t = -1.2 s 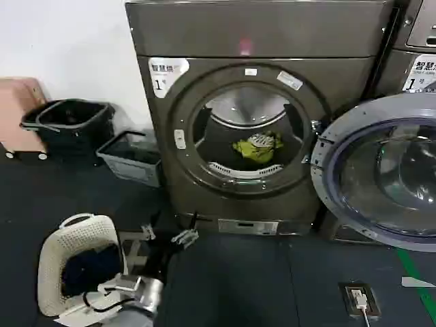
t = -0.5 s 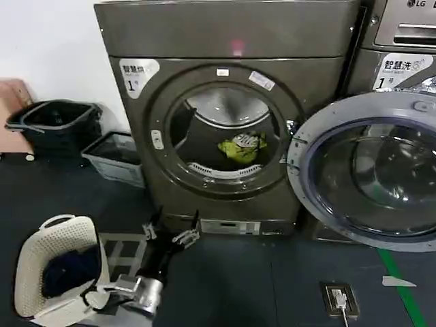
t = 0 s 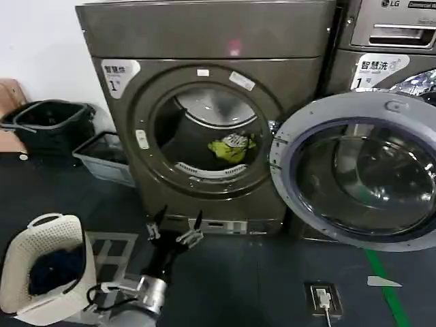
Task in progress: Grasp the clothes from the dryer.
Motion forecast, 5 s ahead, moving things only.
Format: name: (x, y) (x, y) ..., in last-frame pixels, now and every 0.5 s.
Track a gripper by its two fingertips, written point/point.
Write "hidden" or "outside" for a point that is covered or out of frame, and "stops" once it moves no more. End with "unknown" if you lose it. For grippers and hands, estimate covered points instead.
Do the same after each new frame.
yellow-green printed garment: (232, 148) (228, 150) (225, 152) (224, 157) (224, 164) (225, 172) (222, 182) (219, 193) (219, 196) (219, 200) (219, 201)
robot gripper: (166, 206)/(201, 210) (164, 203)/(200, 207) (162, 201)/(198, 205) (162, 199)/(198, 204) (162, 198)/(198, 204) (162, 198)/(198, 204) (162, 198)/(198, 204) (164, 196)/(200, 202) (172, 188)/(204, 194) (179, 180)/(208, 186) (190, 182)/(213, 183)

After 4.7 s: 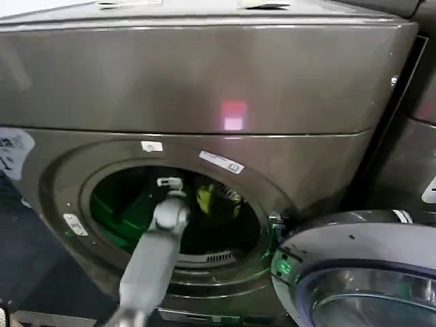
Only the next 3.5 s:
yellow-green printed garment: (219, 201) (219, 201) (219, 201) (219, 201) (223, 204) (225, 205) (229, 188) hidden
robot gripper: (183, 176)/(210, 183) (194, 186)/(215, 183) (206, 195)/(219, 183) (209, 206)/(221, 191) (217, 208)/(224, 197) (220, 207)/(224, 201) (225, 184)/(229, 181) (204, 169)/(208, 168)

